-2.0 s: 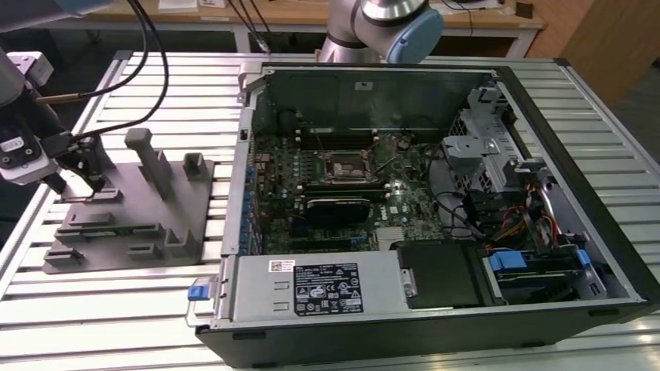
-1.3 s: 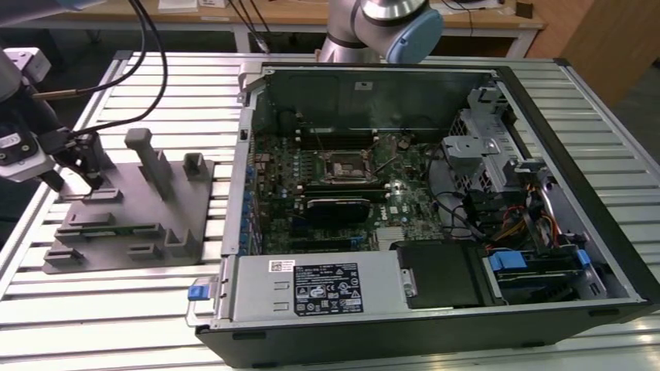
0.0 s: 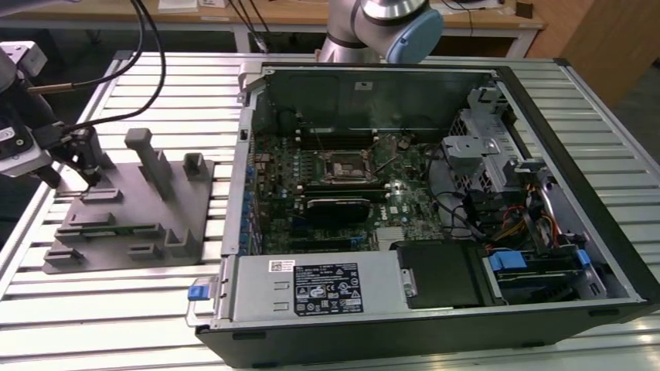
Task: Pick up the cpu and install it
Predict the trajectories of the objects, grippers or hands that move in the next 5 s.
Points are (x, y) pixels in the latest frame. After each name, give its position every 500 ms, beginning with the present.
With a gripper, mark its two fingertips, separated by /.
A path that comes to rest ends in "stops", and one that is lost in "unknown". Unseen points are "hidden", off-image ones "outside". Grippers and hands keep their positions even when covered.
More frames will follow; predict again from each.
silver cpu: (71, 181) (70, 179) (68, 178) (67, 176) (65, 174) (64, 173) (63, 172) stops
gripper: (99, 188)/(68, 190) (98, 186)/(67, 188) (96, 184)/(65, 186) (95, 183)/(63, 185) (94, 181)/(62, 183) (92, 180)/(61, 182) (91, 179)/(59, 181) (91, 178)/(58, 180) stops

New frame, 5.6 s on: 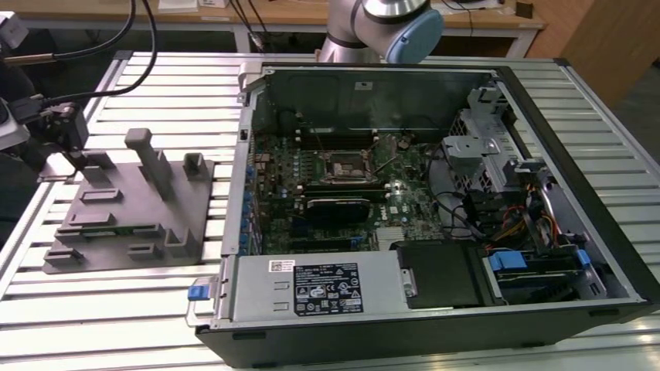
silver cpu: (58, 168) (57, 167) (56, 166) (55, 164) (54, 163) (53, 162) (52, 161) (50, 159) stops
gripper: (87, 173)/(54, 175) (87, 172)/(54, 174) (86, 171)/(53, 174) (85, 170)/(52, 172) (84, 169)/(51, 171) (83, 168)/(50, 170) (82, 167)/(49, 169) (82, 166)/(48, 168) stops

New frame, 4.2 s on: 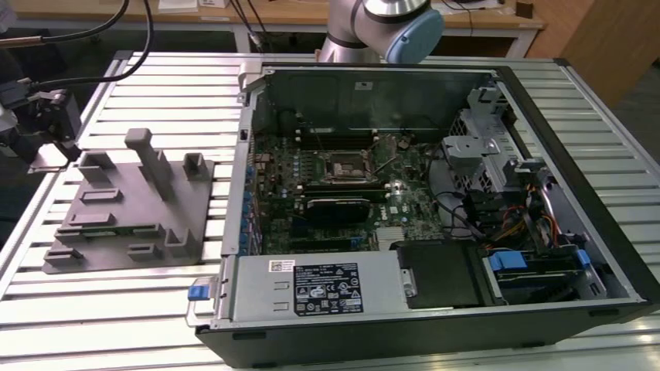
silver cpu: (48, 158) (48, 157) (47, 156) (46, 155) (45, 154) (44, 153) (43, 152) (42, 151) stops

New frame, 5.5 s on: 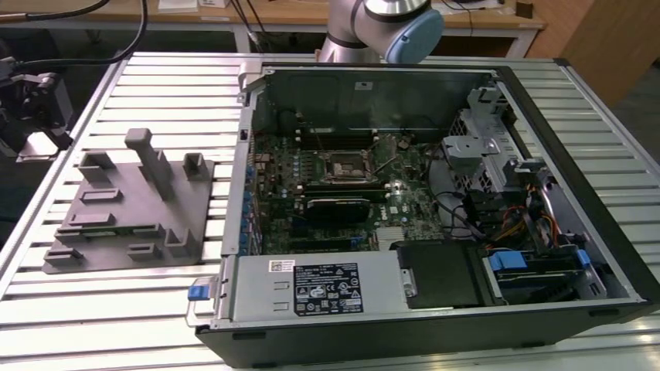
silver cpu: (38, 147) (37, 146) (35, 144) (33, 141) (30, 138) (24, 131) (18, 124) (13, 117) (7, 110) (9, 109) (18, 108)
gripper: (72, 155)/(37, 156) (71, 153)/(36, 155) (70, 152)/(34, 154) (68, 150)/(33, 152) (65, 145)/(28, 147) (60, 140)/(23, 141) (55, 134)/(18, 135) (50, 127)/(12, 129) (45, 121)/(6, 123) (47, 120)/(7, 121) (56, 119)/(16, 121)

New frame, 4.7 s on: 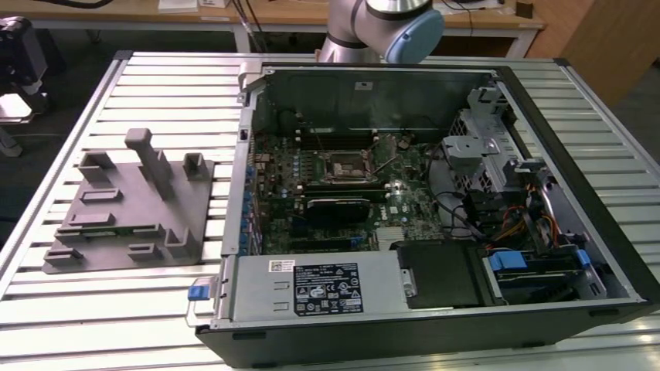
silver cpu: (10, 108) (24, 108) (34, 108) (41, 108) (47, 108) (54, 108) (60, 108) (66, 108) (67, 107) (66, 103) (72, 101)
gripper: (50, 120)/(11, 121) (59, 119)/(19, 121) (71, 119)/(32, 121) (78, 119)/(39, 121) (84, 119)/(45, 121) (90, 119)/(51, 121) (96, 119)/(57, 121) (101, 119)/(62, 121) (103, 118)/(64, 120) (101, 113)/(62, 115) (105, 111)/(65, 113)

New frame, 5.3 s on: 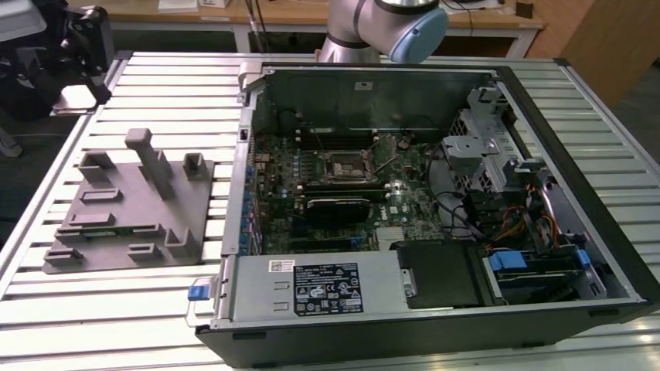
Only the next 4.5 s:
silver cpu: (75, 100) (86, 100) (96, 100) (103, 100) (111, 100) (121, 100) (131, 100) (142, 99) (152, 99) (159, 99)
gripper: (110, 111)/(71, 113) (119, 111)/(80, 113) (127, 111)/(88, 113) (135, 111)/(96, 112) (142, 110)/(104, 112) (151, 110)/(113, 112) (162, 110)/(124, 112) (174, 110)/(135, 112) (183, 110)/(145, 112) (190, 110)/(152, 112)

